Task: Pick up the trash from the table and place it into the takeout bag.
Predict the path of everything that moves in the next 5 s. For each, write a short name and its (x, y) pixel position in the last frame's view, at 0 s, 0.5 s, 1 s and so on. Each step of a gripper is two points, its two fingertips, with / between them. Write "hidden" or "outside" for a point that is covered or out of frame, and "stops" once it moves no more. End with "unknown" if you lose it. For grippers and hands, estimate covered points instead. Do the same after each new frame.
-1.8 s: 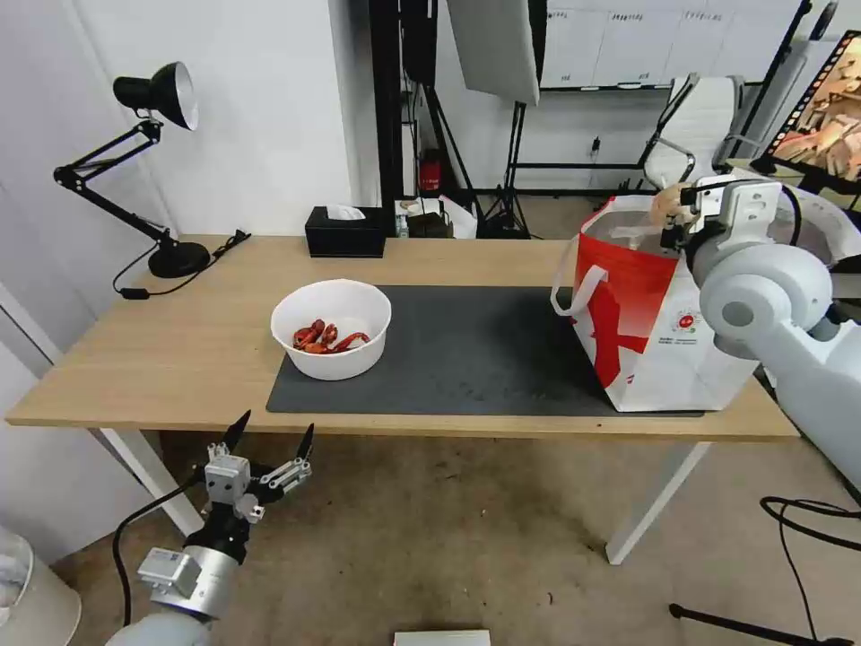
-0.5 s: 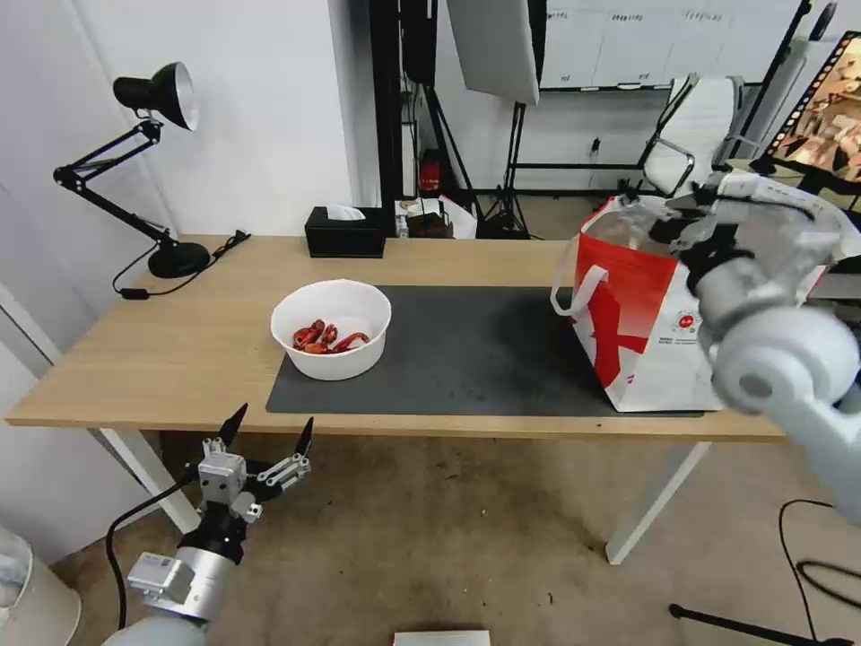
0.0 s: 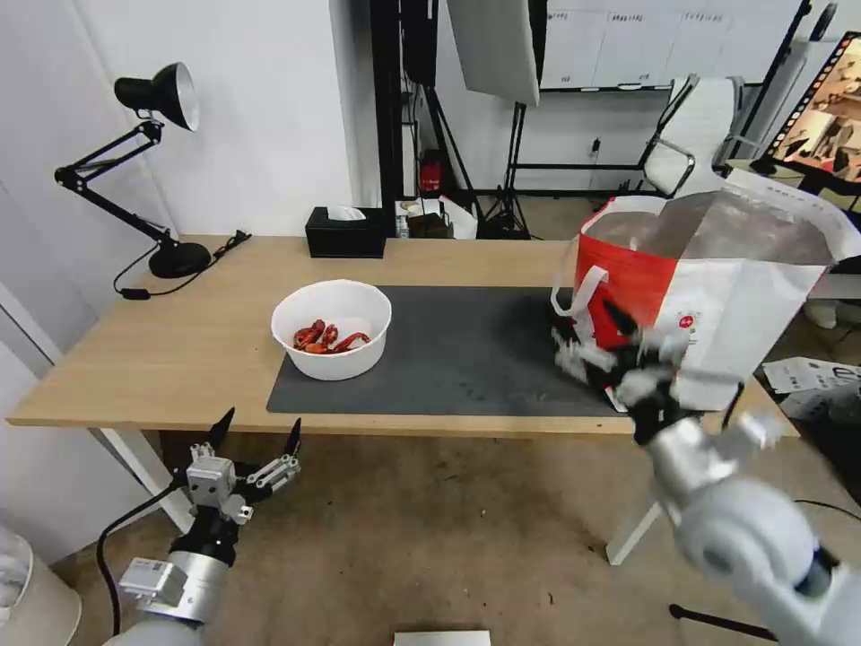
robot's left gripper: (230, 412)/(299, 422) (243, 415)/(309, 424) (242, 416)/(308, 425) (238, 416)/(306, 426) (238, 415)/(305, 425) (228, 393)/(297, 400) (207, 301)/(265, 300) (245, 313)/(290, 305) (257, 328)/(297, 320) (277, 328)/(292, 324) (285, 319)/(285, 319)
robot's right gripper: (606, 304)/(548, 313) (615, 417)/(557, 427) (606, 434)/(548, 442) stops

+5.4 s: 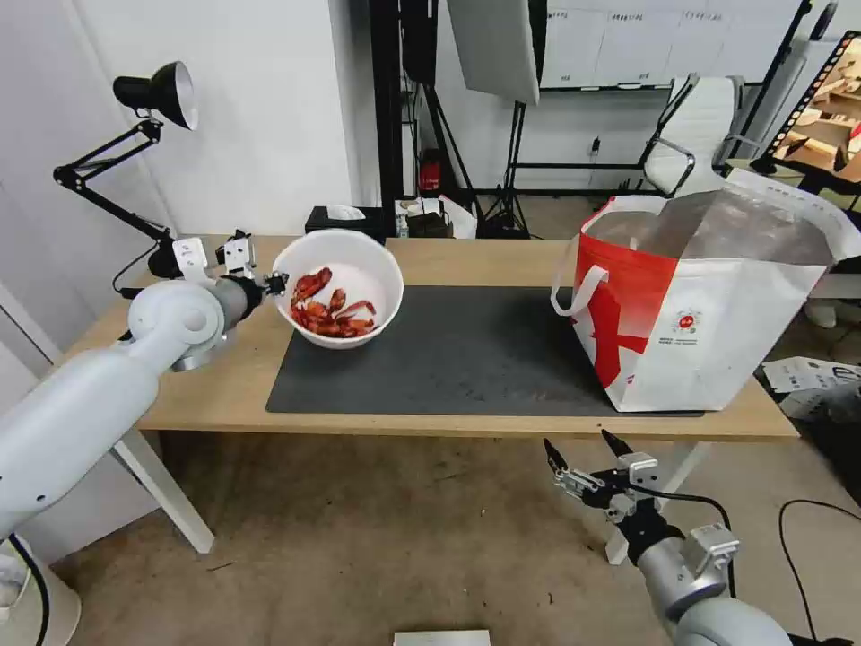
white bowl with crayfish shells: (338, 288) (350, 262) (467, 206) (583, 150) (634, 147) (664, 166) (689, 203) (691, 244) (680, 269) hidden hidden
robot's left gripper: (286, 270)/(286, 270) (299, 243)/(299, 243) (399, 160)/(399, 160) (518, 120)/(518, 120) (590, 108)/(590, 108) (587, 131)/(588, 131) (642, 159)/(642, 159) (629, 218)/(629, 218) (621, 237)/(624, 238) (619, 223)/(657, 232) (567, 145)/(639, 152)

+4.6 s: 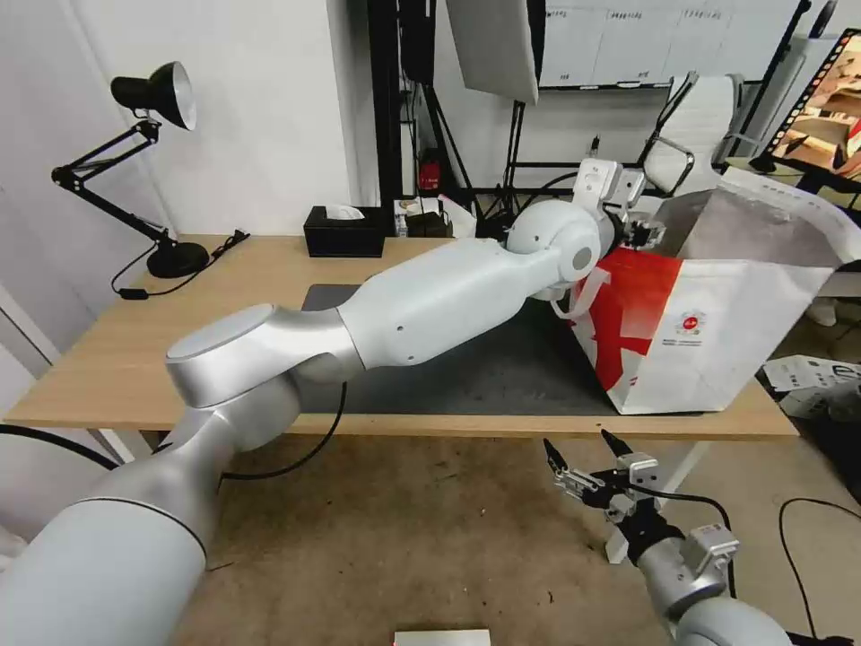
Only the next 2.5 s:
robot's left gripper: (618, 215)/(663, 225) (524, 139)/(596, 145) (351, 243)/(411, 250) (289, 349)/(350, 359) (248, 419)/(315, 426) (236, 447)/(305, 451)

